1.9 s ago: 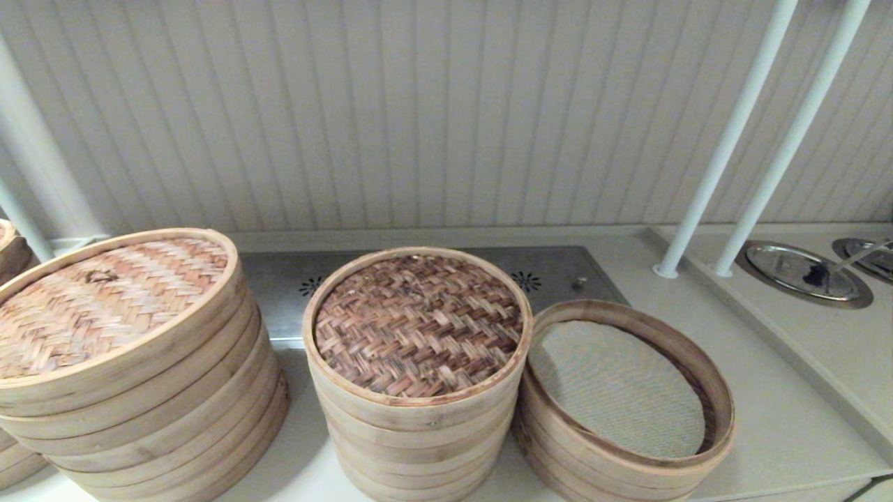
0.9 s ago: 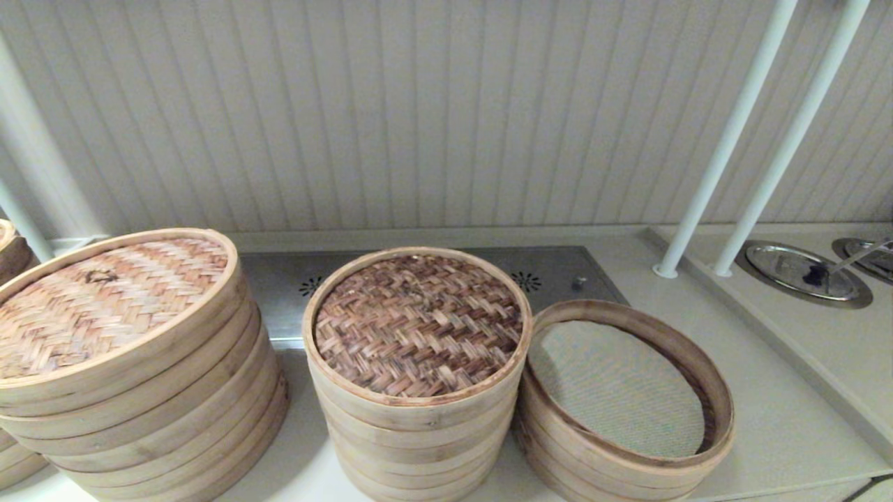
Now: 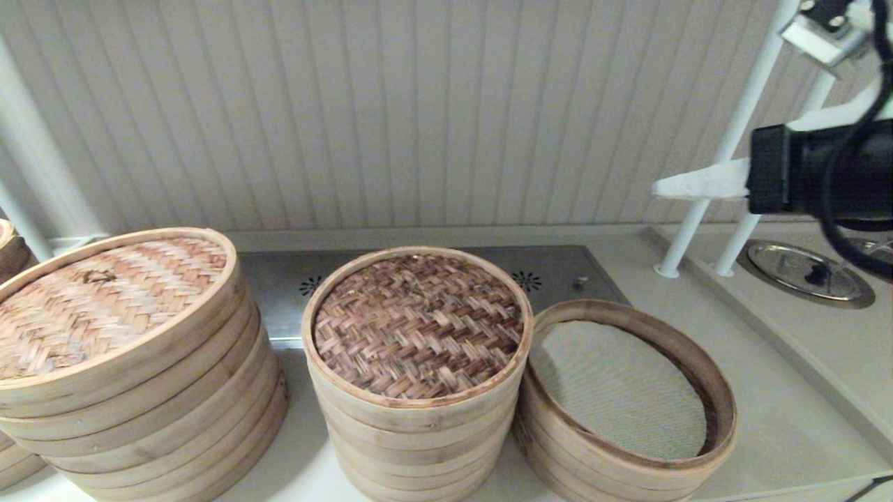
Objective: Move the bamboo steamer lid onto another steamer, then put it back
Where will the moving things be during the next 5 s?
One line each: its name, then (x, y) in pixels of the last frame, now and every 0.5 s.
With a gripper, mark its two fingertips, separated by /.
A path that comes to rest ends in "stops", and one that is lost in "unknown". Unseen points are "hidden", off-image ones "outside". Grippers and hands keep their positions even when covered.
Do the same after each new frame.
dark woven bamboo steamer lid: (417, 337) (417, 337) (417, 337) (417, 337) (417, 337) (417, 337) (417, 336) (423, 330) (439, 312) (471, 290) (557, 275)
robot's right gripper: (646, 191)/(648, 192) (510, 228)/(521, 227) (428, 256)/(475, 242) (412, 295)/(469, 267) (396, 302)/(457, 270) (403, 299)/(433, 283) (412, 292)/(415, 291) (417, 279)/(420, 277) (421, 263)/(423, 262) (462, 235)/(465, 234) (542, 221)/(545, 220)

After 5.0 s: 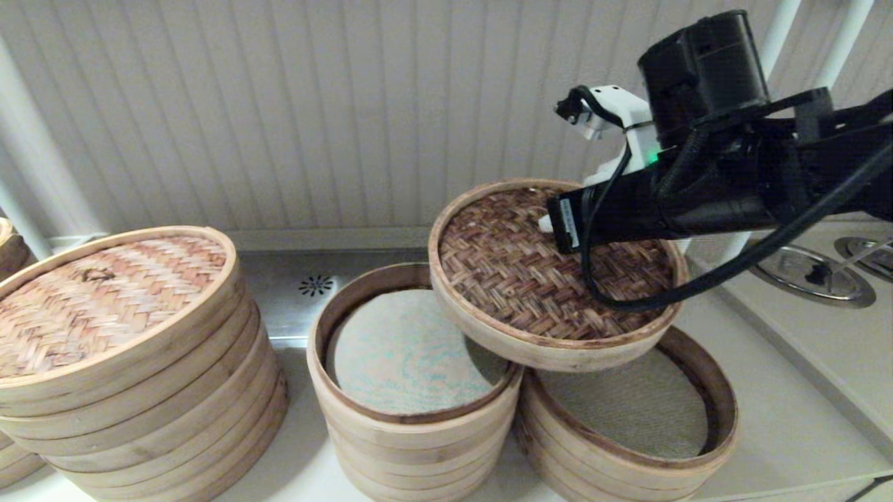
dark woven bamboo steamer lid: (557, 275) (650, 311) (665, 346) (648, 365) (638, 371) stops
robot's right gripper: (542, 221)/(545, 220) (634, 257)/(637, 256) (648, 293)/(651, 292) (634, 315)/(636, 314) (623, 318)/(625, 318) (631, 329)/(633, 329) (628, 337)/(638, 335) (622, 312)/(668, 304) (708, 304)/(779, 292) outside outside

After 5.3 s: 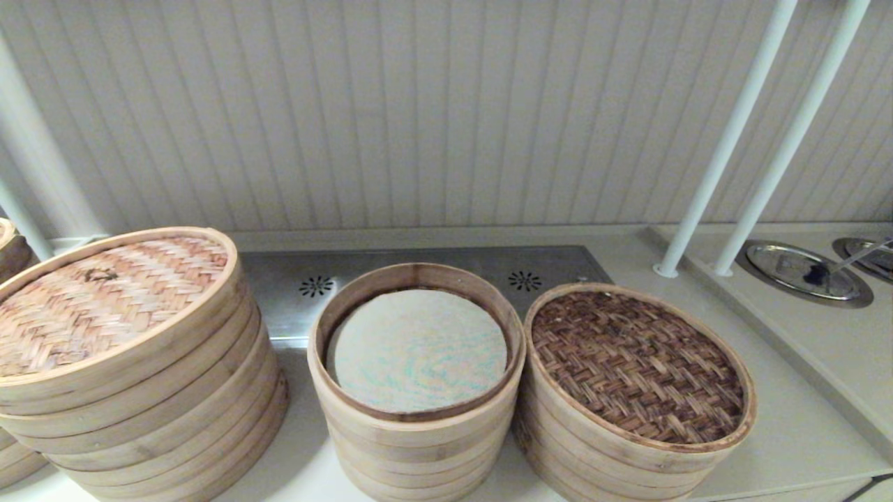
robot's right gripper: outside outside outside outside outside outside outside outside outside (751, 244)/(754, 243) (666, 278)/(674, 276)

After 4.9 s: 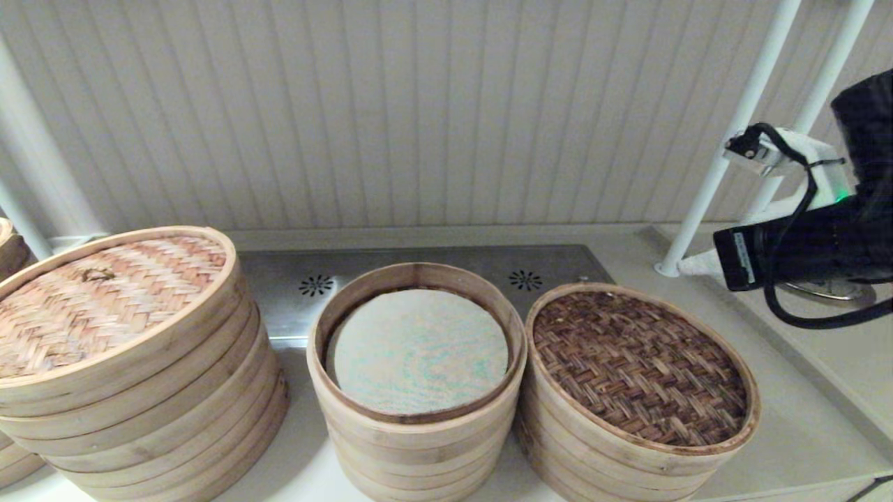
dark woven bamboo steamer lid: (639, 378) (639, 378) (639, 378) (639, 378) (639, 378) (642, 376) (643, 375) (645, 372) (648, 360) (650, 344) (653, 327)
robot's right gripper: (678, 268)/(681, 267) (641, 300)/(679, 290) (613, 326)/(666, 310) (602, 338)/(659, 319) (607, 339)/(654, 322) (630, 332)/(632, 331) (629, 331)/(631, 330) (633, 320)/(635, 320) (639, 309)/(641, 308) (645, 300)/(647, 299) (643, 268)/(645, 267)

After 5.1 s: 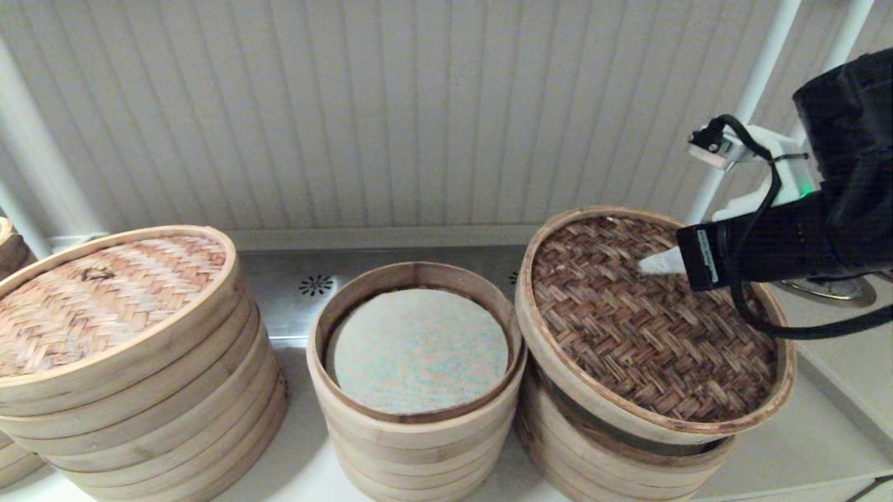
dark woven bamboo steamer lid: (653, 325) (611, 296) (568, 268) (516, 270) (472, 289) (431, 300) (426, 311) (423, 320) (419, 330) stops
robot's right gripper: (643, 263)/(645, 263) (637, 229)/(639, 229) (569, 194)/(571, 193) (511, 202)/(513, 201) (459, 231)/(461, 230) (428, 240)/(431, 240) (411, 254)/(414, 253) (408, 263)/(410, 262) (401, 269)/(403, 268) (391, 274)/(393, 272) (399, 272)/(401, 271)

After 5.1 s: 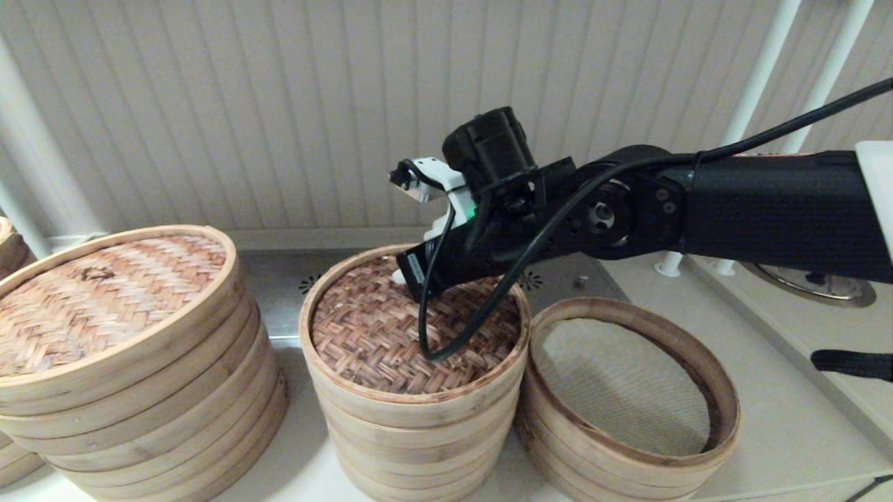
robot's right gripper: (399, 273)/(401, 272) (395, 281)/(397, 280) (383, 291)/(411, 275) (409, 267)/(454, 243) (588, 230)/(590, 229) (887, 278)/(890, 277) outside outside outside outside outside

